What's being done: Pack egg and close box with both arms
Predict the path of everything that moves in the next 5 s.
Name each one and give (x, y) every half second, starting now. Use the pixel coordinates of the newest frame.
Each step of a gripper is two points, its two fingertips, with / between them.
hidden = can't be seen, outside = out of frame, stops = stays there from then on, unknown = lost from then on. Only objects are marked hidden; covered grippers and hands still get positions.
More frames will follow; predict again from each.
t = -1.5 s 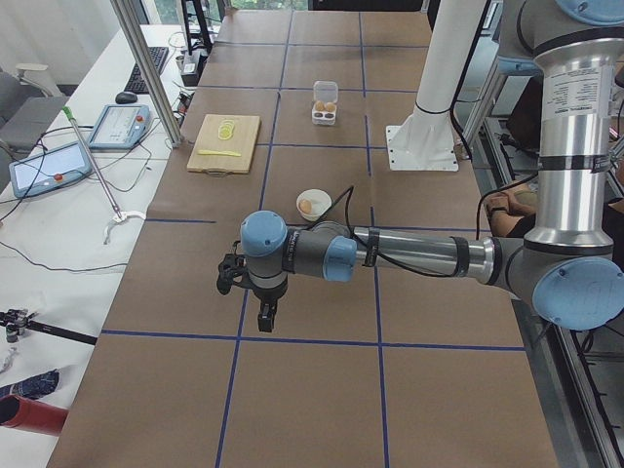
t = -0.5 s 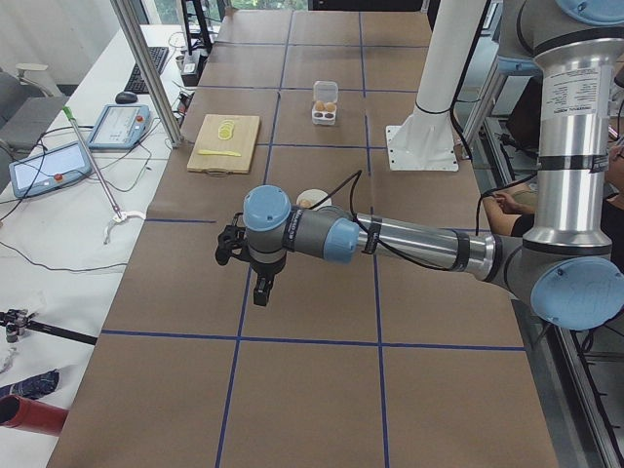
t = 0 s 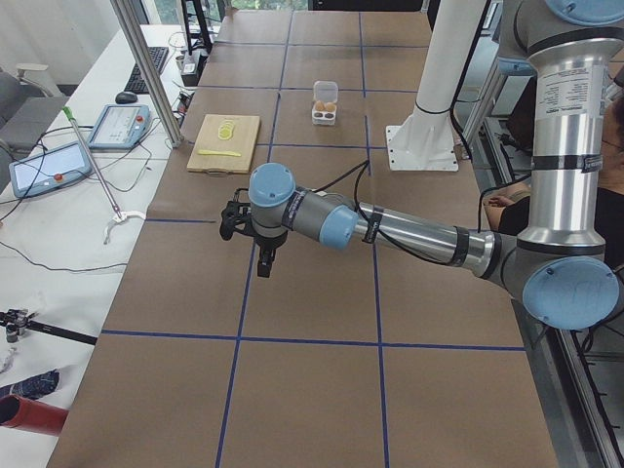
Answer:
robot's left gripper: (265, 274)/(273, 243) (280, 234)/(278, 205) (295, 209)/(280, 184) (303, 204)/(284, 184) (307, 193)/(285, 180) (313, 197)/(291, 188) (312, 203)/(291, 195) (314, 206)/(294, 198) (317, 207)/(298, 201) (319, 207)/(301, 202) (320, 210)/(302, 205)

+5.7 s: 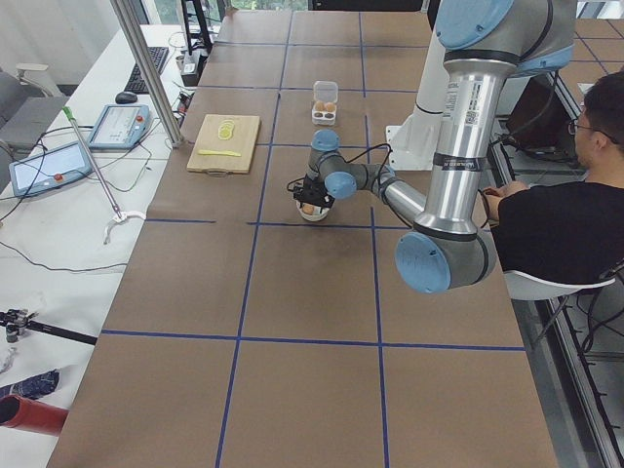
brown egg: (308, 208) (309, 205) (309, 203) (308, 187) (305, 159) (306, 142) (309, 130) (313, 118) (314, 111) (316, 105) (319, 106)
robot's left gripper: (320, 213)/(302, 208) (319, 214)/(302, 209) (316, 211)/(305, 207) (315, 197)/(304, 193) (312, 171)/(302, 164) (310, 146)/(303, 138) (315, 142)/(309, 133) (318, 124)/(315, 114) (315, 116)/(316, 107) (320, 112)/(322, 103) (324, 113)/(326, 104)

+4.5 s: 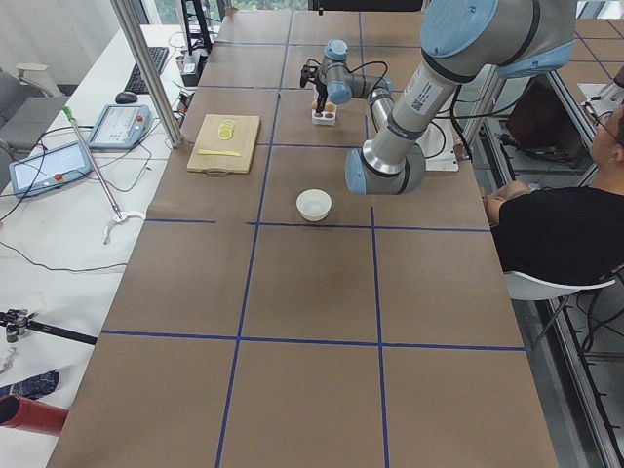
robot's left gripper: (320, 112)/(322, 103) (324, 113)/(326, 104) (324, 114)/(326, 105) (325, 116)/(328, 102) (314, 117)/(317, 104) (287, 133)/(293, 121) (278, 147)/(286, 135) (268, 161)/(278, 148) (265, 168)/(275, 155) (262, 171)/(273, 158) (248, 202)/(262, 188)
robot's right gripper: (322, 17)/(319, 12) (322, 17)/(320, 12) (322, 18)/(320, 13) (322, 18)/(320, 13) (322, 18)/(320, 13) (314, 25)/(313, 20) (304, 59)/(305, 53) (318, 95)/(319, 90) (324, 102)/(325, 96) (308, 77)/(310, 71) (300, 47)/(299, 40)

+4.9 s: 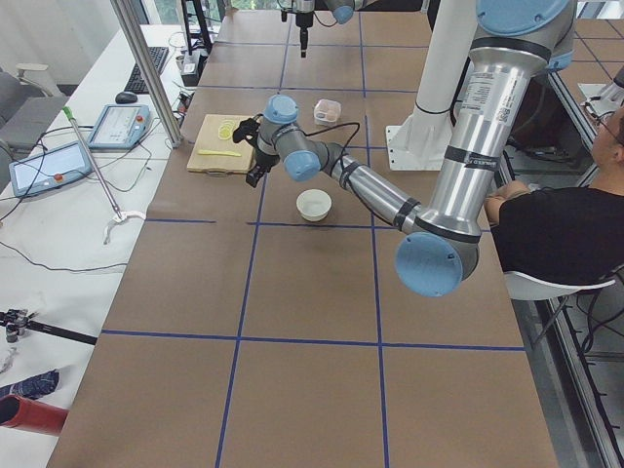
robot's left gripper: (250, 194)/(264, 180) (251, 248)/(268, 226) (267, 303)/(281, 274) (265, 320)/(279, 290) (274, 333)/(285, 301) stops
robot's right gripper: (302, 53)/(301, 46) (299, 22)/(297, 15) (305, 5)/outside (306, 1)/outside (308, 2)/outside (310, 1)/outside (314, 0)/outside (317, 1)/outside (317, 7)/(313, 0) stops

